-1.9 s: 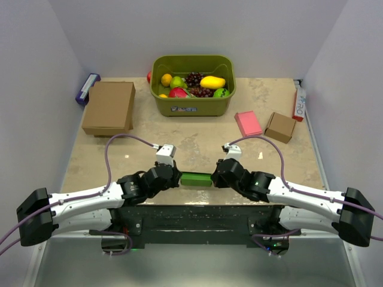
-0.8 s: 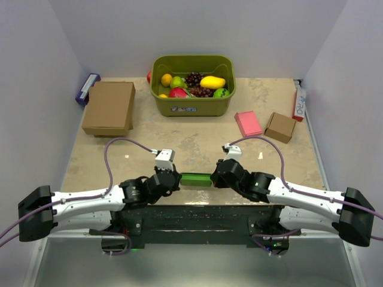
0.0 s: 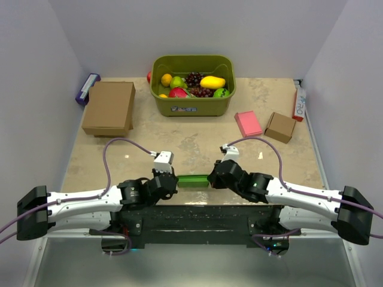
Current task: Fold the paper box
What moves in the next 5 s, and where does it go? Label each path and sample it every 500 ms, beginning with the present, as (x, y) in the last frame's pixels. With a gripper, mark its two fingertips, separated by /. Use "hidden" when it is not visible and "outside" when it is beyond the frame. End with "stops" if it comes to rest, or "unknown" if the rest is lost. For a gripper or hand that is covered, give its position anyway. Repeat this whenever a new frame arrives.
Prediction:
robot's right gripper: (209, 178)/(209, 178) (209, 181)/(213, 180) (208, 179)/(222, 179) (201, 172)/(214, 176) (201, 174)/(212, 179) (200, 175)/(210, 180) (204, 176)/(208, 178) (203, 175)/(206, 177) (202, 169)/(211, 173) (192, 174)/(200, 175) (194, 176)/(201, 177)

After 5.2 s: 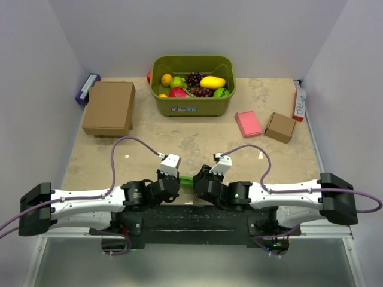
robot's left gripper: (179, 180)/(179, 180) (180, 181)/(180, 181) (183, 182)/(183, 182) (187, 180)/(187, 180) (186, 181)/(186, 181) (184, 176)/(186, 177) (181, 164)/(187, 169) (184, 163)/(191, 169) (184, 167)/(190, 171) (185, 168)/(189, 172) (188, 169)/(189, 170)
robot's right gripper: (194, 177)/(201, 178) (195, 180)/(203, 181) (197, 180)/(212, 176) (193, 188)/(209, 178) (195, 192)/(205, 185) (196, 189)/(202, 185) (196, 185)/(200, 182) stops

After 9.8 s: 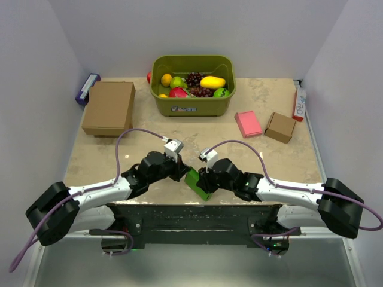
robot's left gripper: (190, 168)/(190, 168) (191, 168)/(191, 168) (190, 168)/(190, 168) (188, 168)/(188, 168) (187, 168)/(187, 168) (186, 169)/(186, 169) (180, 165)/(188, 168) (177, 153)/(191, 155) (178, 162)/(190, 164) (180, 163)/(189, 164) (182, 165)/(188, 166)
robot's right gripper: (197, 184)/(201, 181) (197, 184)/(201, 181) (197, 184)/(201, 181) (197, 184)/(201, 181) (197, 184)/(200, 181) (196, 184)/(200, 181) (197, 184)/(201, 181) (193, 179)/(197, 176) stops

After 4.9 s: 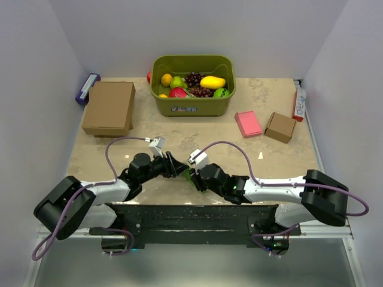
green paper box: (194, 179) (195, 178) (196, 177) (196, 177) (196, 177) (197, 177) (197, 178) hidden (222, 134) (228, 136) (230, 138)
robot's left gripper: (182, 165)/(188, 166) (183, 165)/(188, 166) (185, 164)/(189, 164) (185, 164)/(189, 165) (185, 164)/(190, 166) (184, 166)/(188, 168) (184, 167)/(188, 168) (171, 161)/(183, 163) (139, 138)/(155, 138) (128, 138)/(147, 139) (126, 137)/(147, 139)
robot's right gripper: (192, 177)/(196, 174) (191, 183)/(202, 174) (188, 182)/(202, 171) (195, 172)/(202, 169) (199, 178)/(204, 176) (195, 179)/(207, 173) (191, 182)/(201, 174) (196, 173)/(201, 170) (217, 143)/(221, 140) (227, 138)/(237, 130) (205, 137)/(224, 127)

